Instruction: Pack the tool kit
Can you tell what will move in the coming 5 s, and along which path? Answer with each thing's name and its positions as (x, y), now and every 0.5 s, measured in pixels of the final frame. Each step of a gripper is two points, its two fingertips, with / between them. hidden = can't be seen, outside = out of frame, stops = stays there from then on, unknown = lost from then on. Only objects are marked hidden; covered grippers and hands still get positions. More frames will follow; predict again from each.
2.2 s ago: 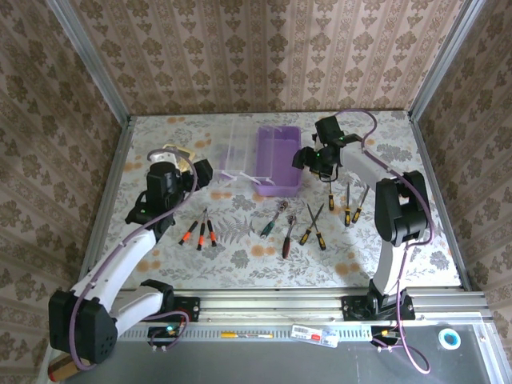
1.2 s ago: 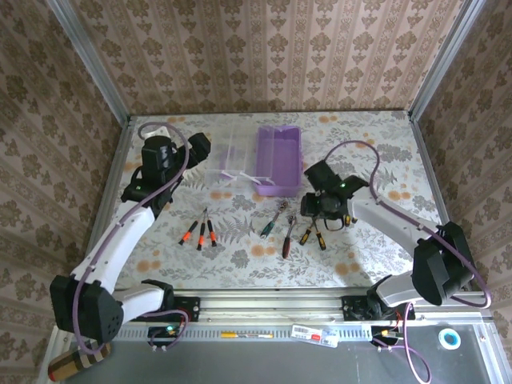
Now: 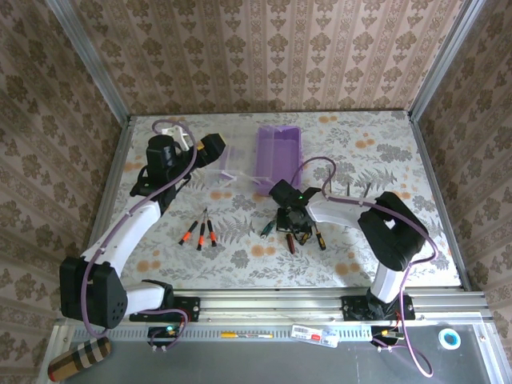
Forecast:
red-handled ratchet wrench: (289, 234) (287, 209) (285, 184) (282, 159) (275, 161) (267, 163) stops
robot's left gripper: (204, 148)/(222, 139) (208, 149)/(226, 140) (211, 147)/(230, 139) (213, 145)/(231, 138) (212, 145)/(230, 138) (212, 146)/(230, 139) (211, 146)/(229, 138) (218, 151)/(235, 143) (221, 153)/(238, 145) (227, 157)/(247, 152) (228, 159)/(247, 154)
robot's right gripper: (287, 227)/(289, 227) (296, 214)/(297, 215) (289, 165)/(290, 165) (281, 155)/(282, 155) (275, 157)/(276, 158) (274, 155)/(278, 157) (279, 142)/(288, 147) (285, 182)/(299, 187) (272, 209)/(287, 212) (272, 214)/(282, 216) (279, 216)/(283, 217)

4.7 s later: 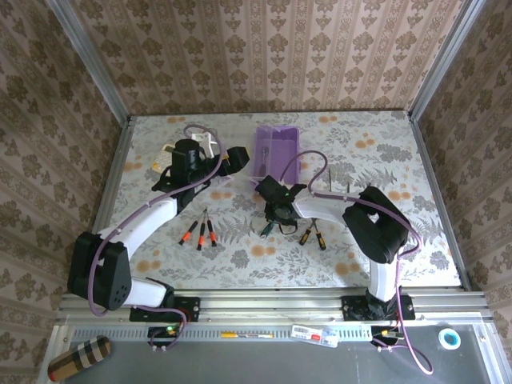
green-handled ratchet wrench: (274, 220) (282, 220) (290, 221) (292, 208) (289, 186) (285, 165) (279, 160) (278, 164) (277, 167) stops
robot's left gripper: (228, 158)/(248, 153) (227, 159)/(247, 154) (228, 160)/(248, 155) (228, 160)/(248, 155) (226, 160)/(247, 156) (221, 157)/(242, 152) (216, 156)/(237, 150) (215, 155)/(236, 148) (216, 155)/(237, 148) (217, 155)/(237, 149) (249, 169)/(270, 169)
robot's right gripper: (274, 215)/(281, 217) (284, 216)/(286, 217) (291, 218)/(294, 218) (296, 215)/(298, 215) (291, 194)/(293, 194) (284, 158)/(286, 158) (277, 156)/(279, 156) (278, 161)/(279, 161) (275, 159)/(280, 159) (279, 142)/(286, 142) (315, 200)/(323, 201)

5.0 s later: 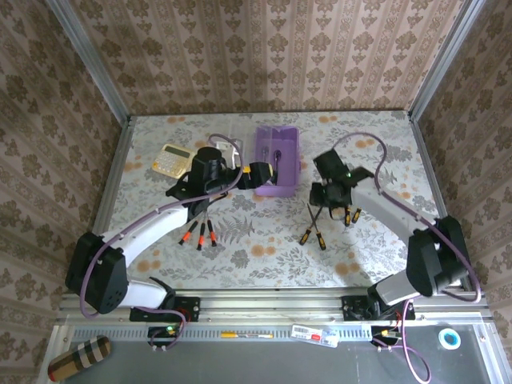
file with yellow-black handle: (310, 226) (310, 226) (310, 226) (309, 225) (301, 213) (282, 188) (262, 163) (249, 149) (245, 152) stops
robot's left gripper: (249, 169)/(270, 168) (245, 172)/(268, 171) (238, 169)/(261, 167) (237, 167)/(260, 165) (235, 166)/(258, 164) (215, 155)/(238, 150) (196, 153)/(220, 145) (196, 154)/(220, 146) (199, 154)/(222, 146) (200, 153)/(223, 146) (221, 159)/(243, 153)
robot's right gripper: (314, 199)/(323, 200) (306, 227)/(321, 231) (301, 230)/(311, 233) (305, 232)/(310, 233) (305, 227)/(308, 228) (291, 189)/(293, 190) (258, 158)/(260, 158) (251, 158)/(253, 159) (245, 157)/(251, 159) (247, 153)/(253, 156) (285, 160)/(295, 163)

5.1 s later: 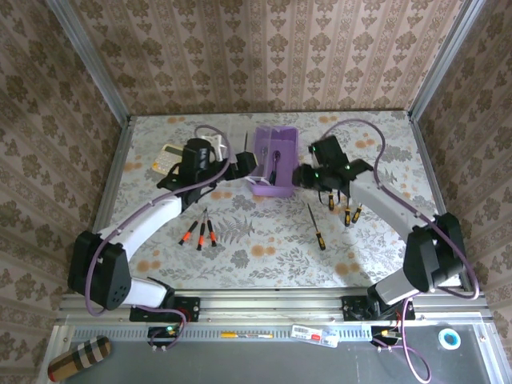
file with yellow-black handle: (317, 230) (317, 230) (319, 230) (316, 221) (305, 201) (274, 169) (256, 152) (250, 148) stops
robot's left gripper: (232, 164)/(254, 160) (254, 178)/(275, 177) (253, 177)/(274, 177) (251, 177)/(273, 176) (241, 170)/(263, 168) (213, 159)/(236, 152) (206, 157)/(228, 148) (206, 156)/(227, 147) (207, 156)/(228, 147) (211, 156)/(231, 147) (243, 173)/(264, 168)
robot's right gripper: (295, 178)/(306, 180) (317, 227)/(329, 228) (317, 238)/(326, 238) (320, 238)/(324, 238) (308, 214)/(311, 214) (274, 177)/(277, 177) (252, 158)/(255, 158) (248, 155)/(252, 156) (247, 155)/(256, 157) (271, 153)/(281, 155) (327, 184)/(339, 187)

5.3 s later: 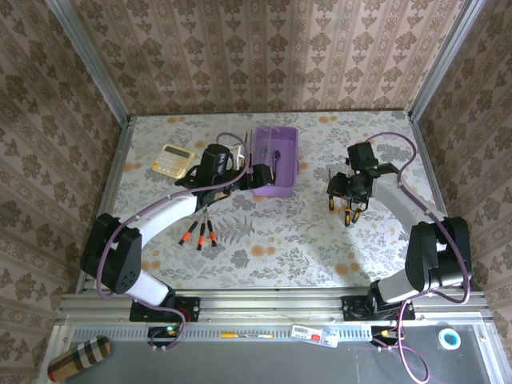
file with yellow-black handle: (330, 193) (330, 193) (332, 192) (334, 188) (334, 181) (325, 172) (297, 163) (269, 153) (253, 149) stops
robot's left gripper: (250, 178)/(271, 174) (251, 179)/(271, 175) (251, 178)/(271, 174) (247, 172)/(267, 168) (241, 169)/(262, 164) (231, 165)/(252, 159) (212, 159)/(233, 150) (210, 158)/(230, 149) (210, 157)/(230, 147) (211, 157)/(231, 147) (226, 160)/(246, 152)
robot's right gripper: (332, 190)/(344, 195) (332, 197)/(344, 201) (328, 201)/(337, 203) (331, 199)/(335, 200) (332, 189)/(335, 190) (322, 181)/(325, 182) (266, 161)/(269, 162) (254, 157)/(257, 158) (249, 155)/(257, 157) (255, 155)/(263, 157) (313, 177)/(322, 181)

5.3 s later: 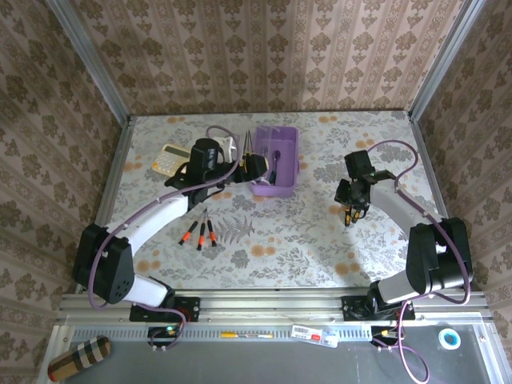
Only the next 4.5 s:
file with yellow-black handle: (347, 206) (347, 206) (347, 206) (339, 200) (321, 185) (303, 170) (261, 152) (257, 149) stops
robot's left gripper: (246, 168)/(266, 164) (257, 176)/(277, 174) (257, 176)/(277, 175) (256, 176)/(276, 174) (252, 175)/(273, 174) (226, 164)/(248, 159) (210, 156)/(232, 148) stops
robot's right gripper: (341, 198)/(350, 201) (345, 209)/(353, 212) (341, 211)/(349, 214) (342, 213)/(347, 214) (339, 207)/(342, 208) (302, 176)/(305, 177) (260, 158)/(263, 158) (255, 155)/(260, 156) (254, 155)/(262, 155) (271, 149)/(280, 150)

